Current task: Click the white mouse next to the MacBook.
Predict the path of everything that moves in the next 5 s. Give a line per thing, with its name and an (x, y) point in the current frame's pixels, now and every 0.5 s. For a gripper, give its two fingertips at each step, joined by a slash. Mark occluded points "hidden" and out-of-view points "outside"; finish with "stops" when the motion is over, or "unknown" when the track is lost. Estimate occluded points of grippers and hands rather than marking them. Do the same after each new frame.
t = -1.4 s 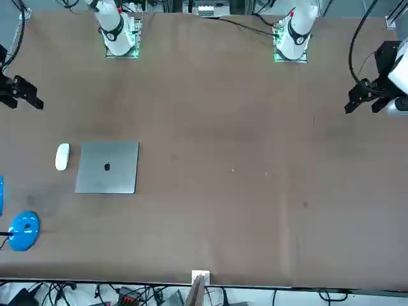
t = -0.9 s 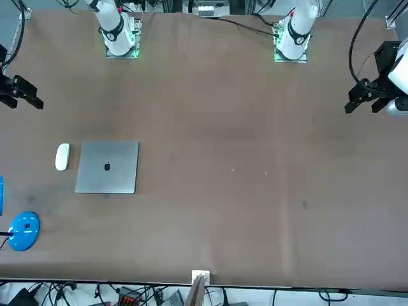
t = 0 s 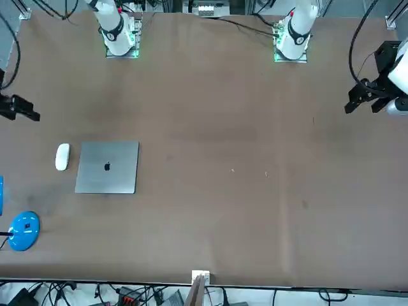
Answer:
left gripper: (39, 120)/(13, 119) (47, 138)/(31, 137) (57, 143)/(48, 142) (62, 147)/(54, 146) (66, 149)/(59, 149) (68, 149)/(61, 149) (70, 150)/(63, 149) (71, 150)/(64, 149) (68, 150)/(62, 149) (53, 144)/(41, 143) (49, 135)/(31, 133)

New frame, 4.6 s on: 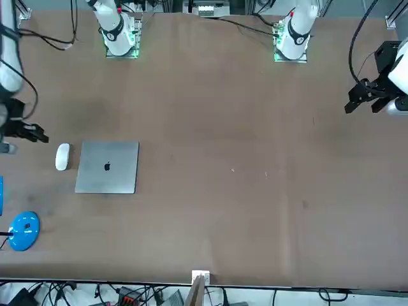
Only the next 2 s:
left gripper: (48, 142)/(34, 141) (50, 132)/(30, 130) (52, 122)/(25, 120) (56, 105)/(29, 104) (61, 96)/(34, 96)

